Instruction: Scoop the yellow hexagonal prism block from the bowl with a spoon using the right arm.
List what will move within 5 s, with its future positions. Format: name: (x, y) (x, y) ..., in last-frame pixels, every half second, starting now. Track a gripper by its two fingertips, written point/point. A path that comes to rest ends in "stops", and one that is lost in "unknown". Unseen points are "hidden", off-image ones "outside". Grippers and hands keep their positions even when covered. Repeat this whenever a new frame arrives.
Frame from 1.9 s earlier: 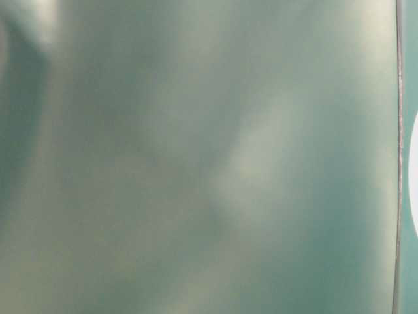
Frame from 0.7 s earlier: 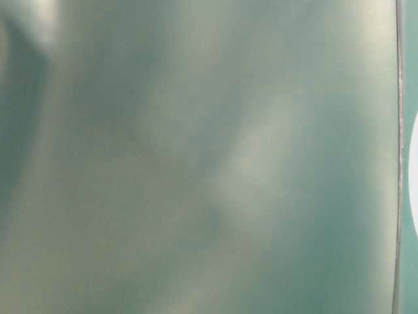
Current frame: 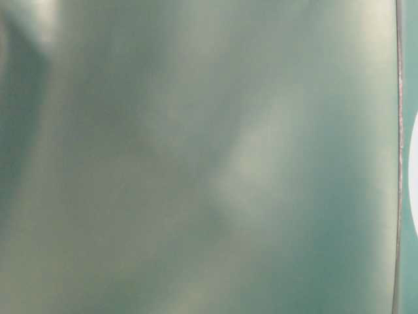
red plastic spoon: hidden hidden hidden hidden hidden hidden hidden hidden hidden (361, 34) (376, 62)
robot's right gripper: outside outside outside outside outside outside outside outside outside outside (329, 31)/(336, 37)

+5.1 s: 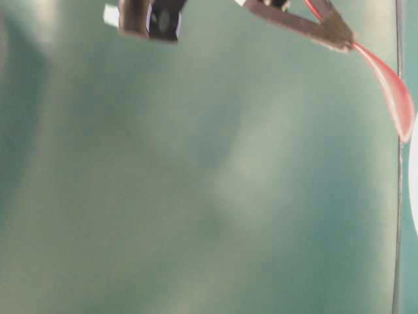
red plastic spoon: (380, 70) (398, 96) (401, 98) (406, 87) (408, 91) (411, 105) (410, 119) (409, 129) (409, 124) (399, 154) (318, 151)
yellow hexagonal prism block: hidden hidden hidden hidden hidden hidden hidden hidden hidden (402, 201) (316, 196)
robot's right gripper: (336, 46)/(342, 50) (378, 94)/(376, 95) (386, 105)/(386, 101) outside outside outside outside outside/(414, 161) outside (375, 134)/(372, 128) (288, 122)/(294, 120)

